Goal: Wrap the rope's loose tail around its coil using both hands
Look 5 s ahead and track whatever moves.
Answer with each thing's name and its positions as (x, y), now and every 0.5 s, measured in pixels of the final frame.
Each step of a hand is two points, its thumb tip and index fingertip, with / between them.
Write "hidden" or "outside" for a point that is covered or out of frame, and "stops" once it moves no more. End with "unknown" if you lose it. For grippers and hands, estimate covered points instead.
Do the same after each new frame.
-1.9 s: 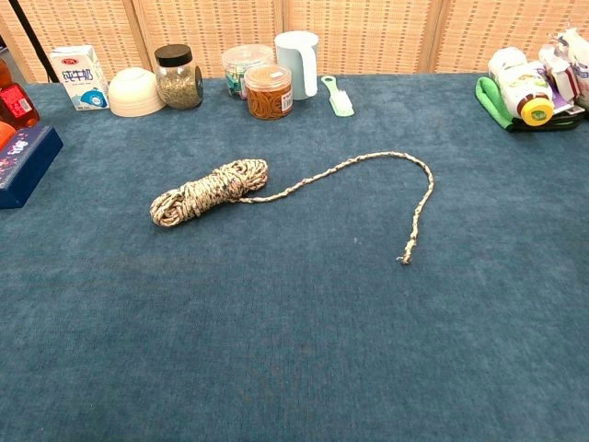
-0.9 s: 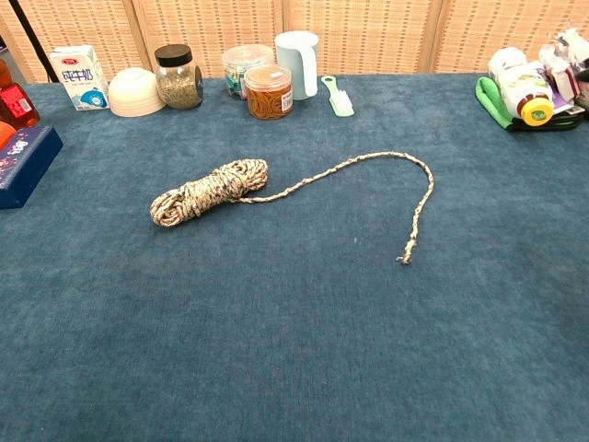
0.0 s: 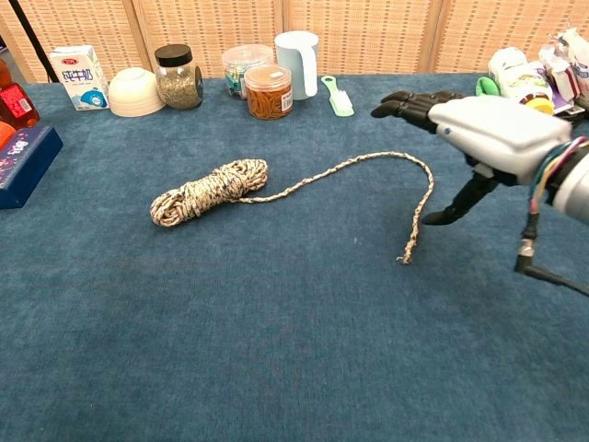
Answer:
right robot hand: (423, 221)/(373, 114) (376, 250)/(328, 151) (390, 253)/(341, 157) (436, 237)/(390, 143) (425, 231)/(379, 132) (399, 263)/(352, 168) (425, 242)/(382, 157) (458, 214)/(413, 126) (457, 218)/(417, 134) (463, 228)/(432, 161) (442, 237)/(419, 173)

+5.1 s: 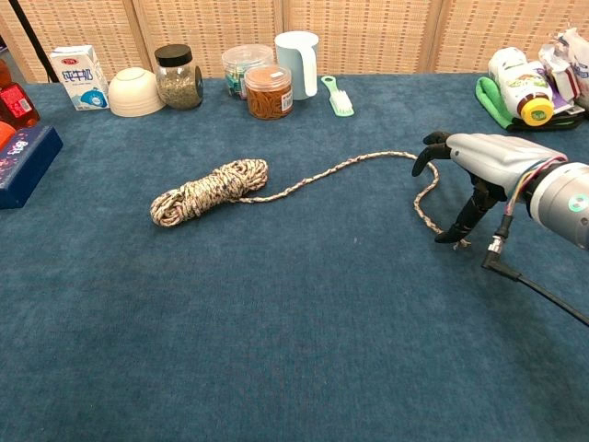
right robot hand: (436, 239)/(414, 174) (436, 240)/(426, 181) (463, 216)/(452, 159) (473, 208)/(462, 150) (479, 225)/(467, 170) (472, 232)/(465, 190) (463, 222)/(462, 193) (458, 223)/(458, 201) (455, 220)/(454, 204) (452, 222)/(451, 210) (454, 224)/(453, 214)

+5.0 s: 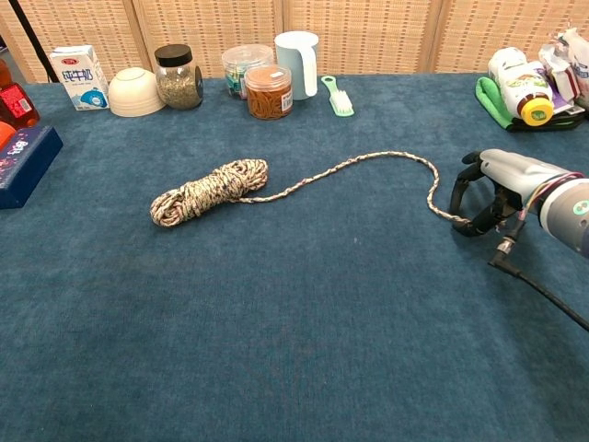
left robot hand: outside outside outside outside outside (49, 202)/(75, 115) (144, 200)/(162, 120) (186, 217)/(203, 138) (188, 224)/(199, 151) (198, 219)/(213, 152) (197, 201)/(207, 169)
right robot hand: (454, 224)/(453, 215) (457, 222)/(457, 215) (460, 222)/(461, 215) (463, 218)/(466, 211) (471, 212)/(475, 205) (481, 197)/(486, 190) (483, 188)/(488, 181) (490, 179)/(497, 172) (491, 178)/(498, 170) (494, 175)/(499, 168) (497, 174)/(502, 167)

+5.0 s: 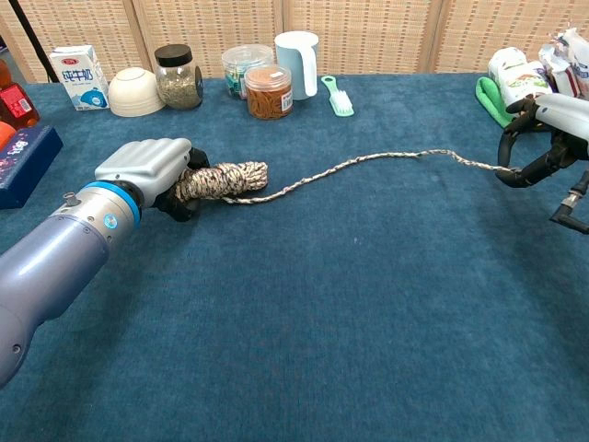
beige speckled rope coil with loose tail: (241, 180) (250, 154) (261, 75) (274, 30) (305, 48) (335, 89) (342, 126) (339, 142) (334, 154) (336, 158) (360, 136)
left robot hand: (196, 203)/(206, 171) (208, 171)/(220, 140) (216, 89)/(226, 48) (233, 37)/(241, 2) (268, 57)/(280, 15) (303, 99)/(318, 64) (313, 143)/(331, 110) (315, 157)/(336, 129) (307, 168)/(331, 144) (310, 170)/(333, 147) (332, 151)/(360, 120)
right robot hand: (497, 173)/(502, 167) (495, 180)/(501, 172) (491, 176)/(497, 168) (482, 154)/(487, 145) (468, 128)/(474, 117) outside outside outside outside outside outside

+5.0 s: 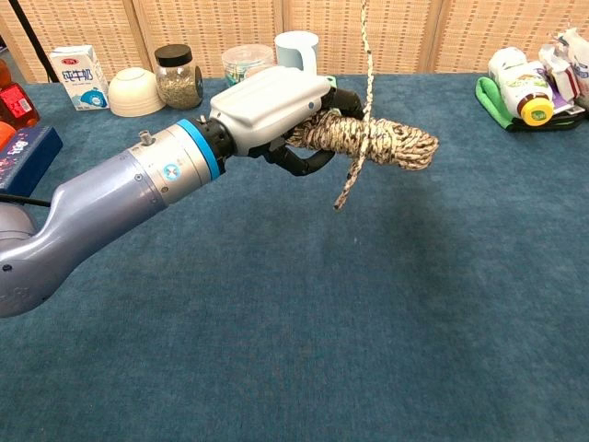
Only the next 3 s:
beige speckled rope coil with loose tail: (360, 136) (394, 81) (404, 17) (389, 18) (405, 70) (442, 86) (448, 90)
left robot hand: (332, 151)/(360, 120) (363, 98)/(392, 57) (374, 37)/(398, 0) (360, 6)/(383, 0) (350, 0)/(373, 0) outside outside
right robot hand: outside outside outside (440, 99)/(442, 89) (477, 143)/(480, 134) (506, 169)/(508, 160) (517, 180)/(518, 171)

